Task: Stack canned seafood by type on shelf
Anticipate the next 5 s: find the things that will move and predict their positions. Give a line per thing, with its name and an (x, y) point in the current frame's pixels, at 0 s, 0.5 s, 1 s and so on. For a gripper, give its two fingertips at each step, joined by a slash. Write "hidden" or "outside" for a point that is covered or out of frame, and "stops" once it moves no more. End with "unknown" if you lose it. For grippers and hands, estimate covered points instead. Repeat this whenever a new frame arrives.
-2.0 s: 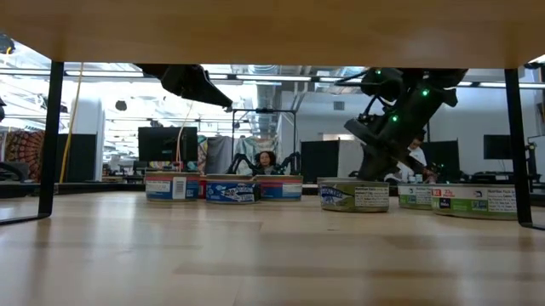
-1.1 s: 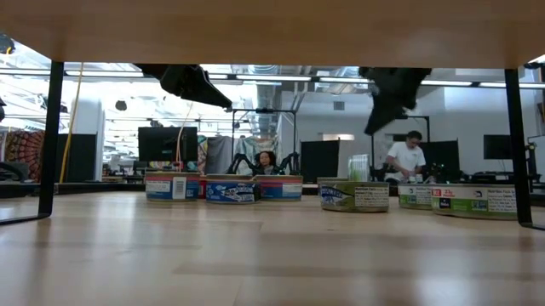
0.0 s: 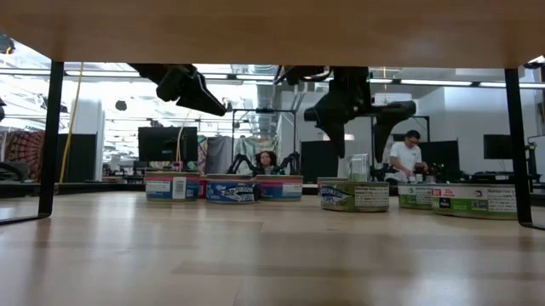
green and white tuna can: (359, 176) (363, 176) (355, 156) hidden hidden hidden hidden hidden hidden hidden hidden
left gripper: (226, 111)/(221, 115) (223, 104)/(219, 107) (210, 77)/(206, 80) (210, 77)/(206, 80) outside outside outside outside outside outside outside
right gripper: (341, 158)/(379, 163) (347, 166)/(370, 172) (335, 122)/(350, 126) (318, 41)/(336, 43) outside outside outside outside outside outside outside

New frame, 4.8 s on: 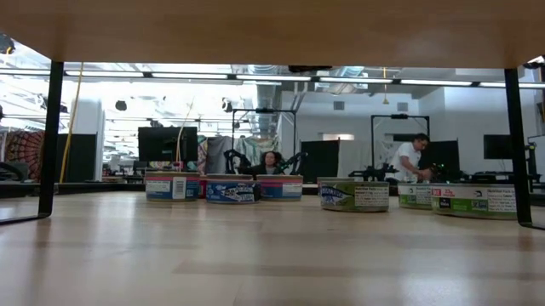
blue and pink salmon can: (338, 188) (338, 188) (338, 188) (338, 188) (338, 188) (336, 184) (330, 178) (326, 178) (329, 178) (332, 177) (339, 173)
left gripper: outside outside outside (196, 76)/(192, 79) (199, 88)/(195, 92) (200, 96)/(197, 99) (200, 95)/(197, 99) stops
right gripper: outside outside (303, 114)/(313, 122) (337, 157)/(348, 161) (337, 173)/(349, 177) (339, 183)/(352, 186) (340, 165)/(352, 167) (333, 143)/(345, 143) (328, 157)/(338, 156) (326, 168)/(334, 166) (334, 169)/(341, 165)

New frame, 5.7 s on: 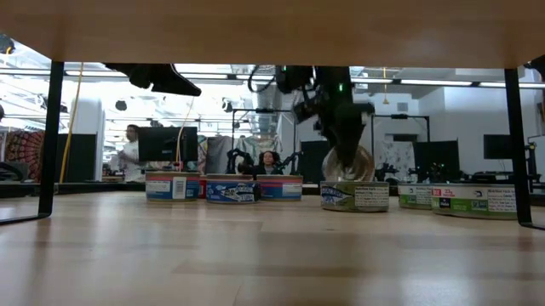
blue and pink salmon can: (348, 167) (288, 71) hidden hidden hidden hidden hidden hidden hidden hidden hidden
right gripper: (345, 169)/(351, 164) (279, 59)/(295, 61) outside outside outside outside outside outside outside outside outside

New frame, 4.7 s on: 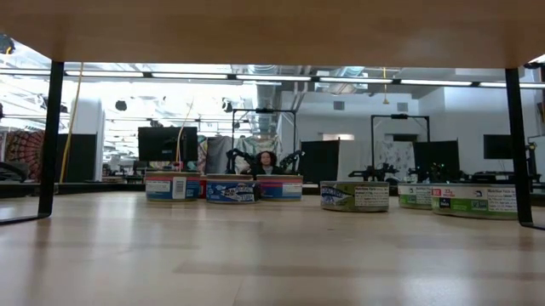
left gripper: outside outside outside outside outside outside outside outside (188, 61)/(184, 65) (189, 69)/(185, 73) (189, 76)/(185, 80)
right gripper: outside outside outside outside outside outside outside (253, 71)/(260, 71) (301, 117)/(306, 120) (336, 134)/(344, 138) (372, 145)/(380, 150)

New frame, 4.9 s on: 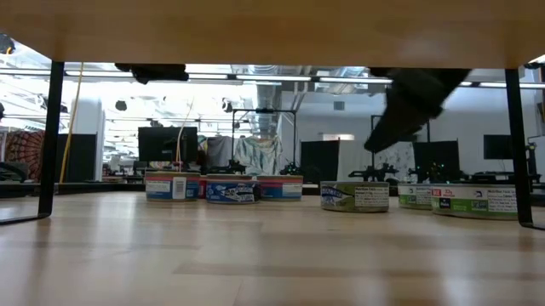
green and white tuna can: (427, 196) (427, 196) (427, 196) (427, 196) (427, 196) (427, 196) (417, 195) (411, 194) stops
wooden shelf with black legs: (279, 68) (292, 65) (302, 63) stops
left gripper: (189, 76)/(186, 80) (190, 75)/(186, 79) (194, 68)/(190, 76) (198, 63)/(194, 76) (200, 62)/(197, 71) (203, 62)/(200, 66) stops
right gripper: (364, 147)/(374, 152) (390, 140)/(397, 144) (407, 153)/(417, 157) (423, 175)/(435, 181) (413, 171)/(427, 181) (403, 167)/(420, 180) (402, 179)/(416, 184) (405, 186)/(417, 187) (413, 186)/(426, 188) (419, 185)/(432, 188) (421, 184)/(434, 187)

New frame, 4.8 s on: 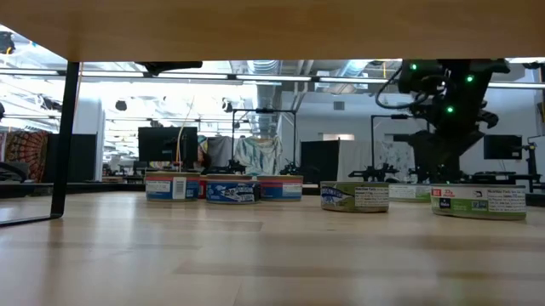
green and white tuna can: (411, 193) (411, 193) (411, 193) (410, 193) hidden hidden (346, 189) (347, 178) (349, 178) (346, 178) (338, 160)
right gripper: (421, 184)/(434, 187) (421, 184)/(434, 187) (400, 175)/(420, 181) (422, 188)/(435, 190) (364, 184)/(377, 186) (349, 170)/(366, 176) (347, 184)/(360, 187) (362, 176)/(376, 180) (366, 154)/(381, 152) (341, 169)/(356, 164) (336, 153)/(347, 148)

